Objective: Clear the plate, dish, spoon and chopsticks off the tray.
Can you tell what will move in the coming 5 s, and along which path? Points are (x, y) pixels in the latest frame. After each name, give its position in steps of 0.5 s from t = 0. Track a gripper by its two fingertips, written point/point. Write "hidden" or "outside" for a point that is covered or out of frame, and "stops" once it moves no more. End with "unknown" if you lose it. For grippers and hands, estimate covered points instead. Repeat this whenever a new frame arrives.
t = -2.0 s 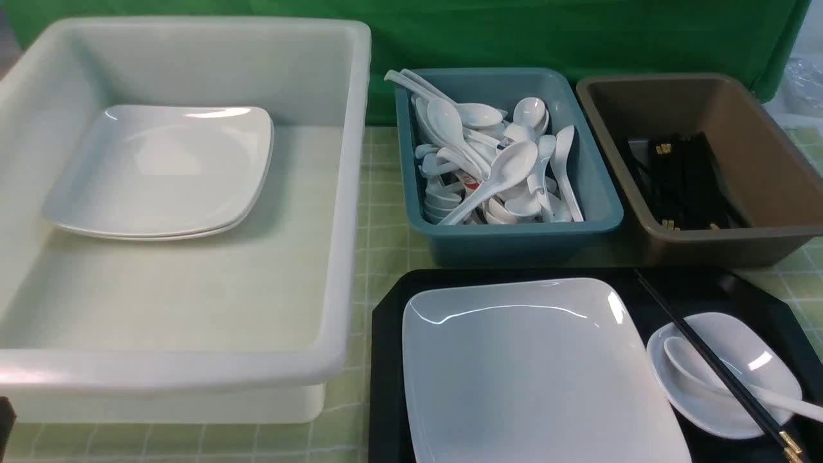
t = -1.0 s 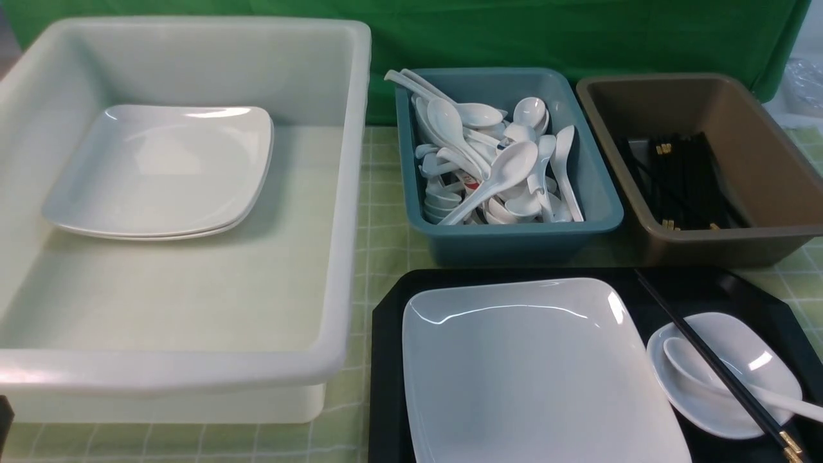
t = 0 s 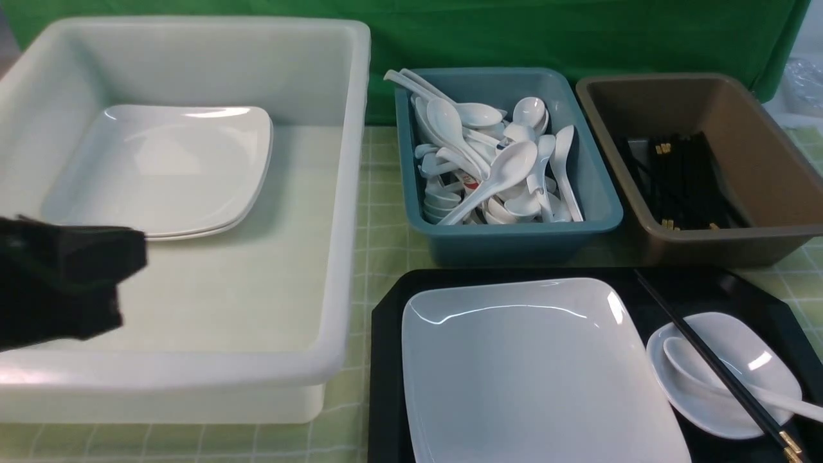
black chopsticks: (720, 367) (720, 367) (720, 367) (720, 367) (720, 367) (719, 367) (719, 367) (716, 322) (696, 213) (694, 186) (694, 186)
robot's left gripper: (129, 245)/(130, 245) (290, 283)/(291, 284) (268, 269)/(269, 269) (229, 258)/(229, 259) (228, 259)/(229, 259) (228, 259)/(229, 259) (229, 260)/(229, 261) (223, 224)/(224, 224) (229, 148)/(230, 149) (228, 153)/(228, 154) (230, 169)/(231, 170)
robot's right gripper: outside outside (801, 382)/outside (737, 417)/(775, 402) (729, 416)/(766, 400) (734, 414)/(758, 404) (740, 412)/(753, 405) (718, 353)/(731, 345) (720, 120)/(735, 121) (728, 149)/(760, 144) (741, 401)/(775, 376)

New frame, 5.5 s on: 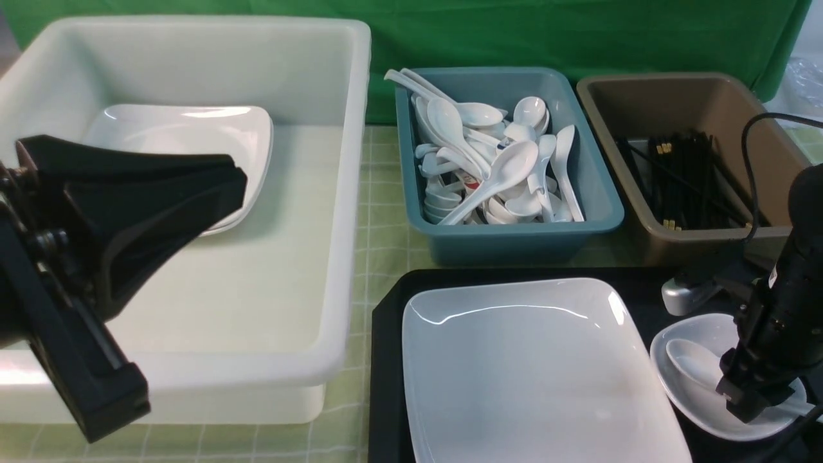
white soup spoon: (736, 381) (685, 304) (540, 126) (562, 148) hidden hidden hidden hidden (571, 157) (571, 157) hidden
small white dish: (728, 377) (728, 377) (728, 377) (728, 375) (674, 323) (585, 239) (495, 154) (353, 217) (239, 283) (253, 306) (248, 310)
robot's left gripper: (233, 180)/(234, 180) (226, 163)/(226, 163) (219, 147)/(220, 148) (224, 164)/(224, 164) (227, 173)/(228, 174) (227, 173)/(228, 174) (35, 148)/(36, 148) outside outside outside (23, 290)/(24, 290)
robot's right gripper: (737, 414)/(761, 392) (688, 324)/(700, 313) (534, 110)/(568, 109) (685, 311)/(721, 287) (702, 440)/(729, 402) (706, 427)/(718, 408) (486, 205)/(491, 198) (208, 268)/(211, 261) (228, 314)/(234, 294) (204, 266)/(221, 226) (464, 217)/(470, 210)

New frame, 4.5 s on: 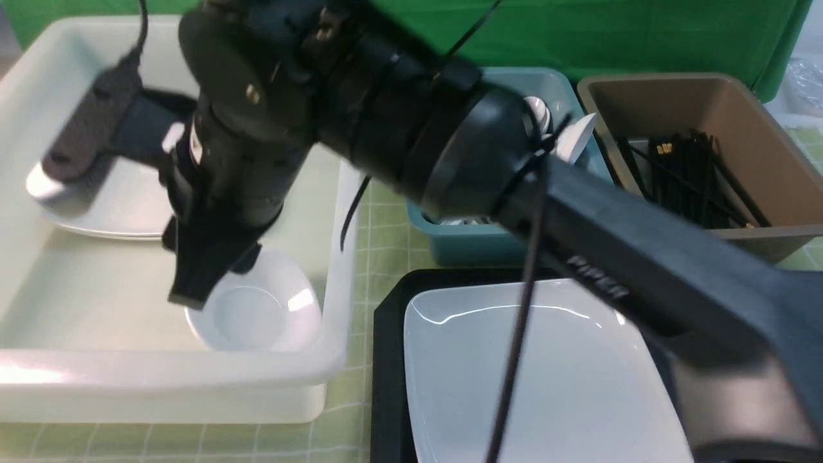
small white dish: (253, 306) (248, 310) (239, 312) stops
large white square plate: (538, 382) (538, 382) (538, 382) (538, 382) (538, 382) (537, 379) (536, 376) (551, 393) (570, 414) (620, 381) (630, 370)
robot's left gripper: outside (23, 290)/(24, 290) (393, 462)/(394, 462) outside outside outside outside outside outside (532, 459)/outside (529, 450)/(529, 457)
robot's right gripper: (204, 266)/(221, 226) (464, 217)/(470, 210) (798, 446)/(807, 437) outside outside outside outside outside outside outside outside

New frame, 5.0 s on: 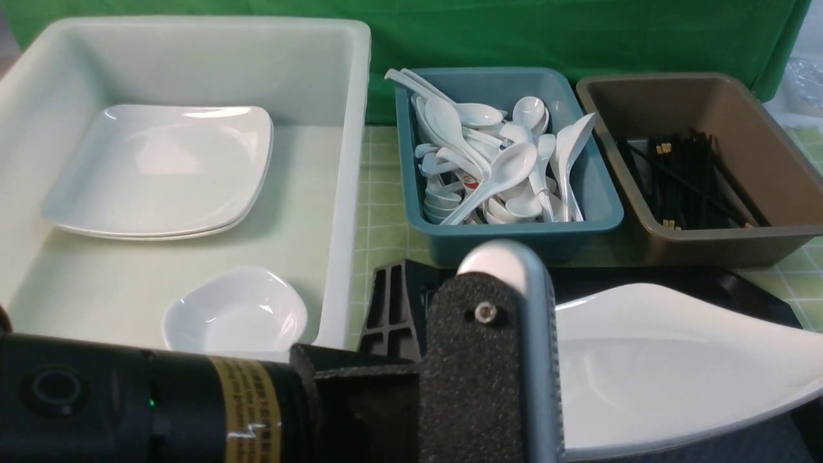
large white square plate: (630, 370) (637, 273) (540, 118) (206, 19) (164, 118) (151, 159) (155, 163) (159, 166) stops
robot's left gripper: (529, 450)/(529, 457) (546, 355)/(547, 363) (449, 180)/(450, 187) (228, 54)/(230, 59) (162, 150)/(164, 153) (193, 184)/(195, 187) (208, 190)/(228, 223) (247, 78)/(292, 112) (178, 158)/(180, 160) (192, 282)/(193, 283) (208, 351)/(210, 352)
robot's right gripper: outside outside outside outside (796, 281)/(799, 279) (779, 306)/(782, 303) (762, 359)/(765, 356) (769, 387)/(772, 384) (778, 371)/(786, 363) (777, 372)/(787, 361) outside

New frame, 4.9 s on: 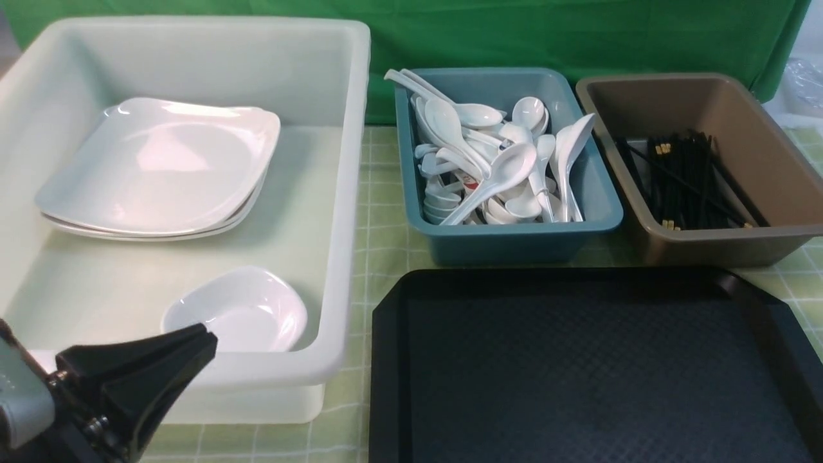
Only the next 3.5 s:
robot's left gripper: (207, 342)/(208, 343) (212, 380)/(213, 381) (212, 378)/(213, 379) (211, 373)/(212, 375) outside outside/(2, 413) stops

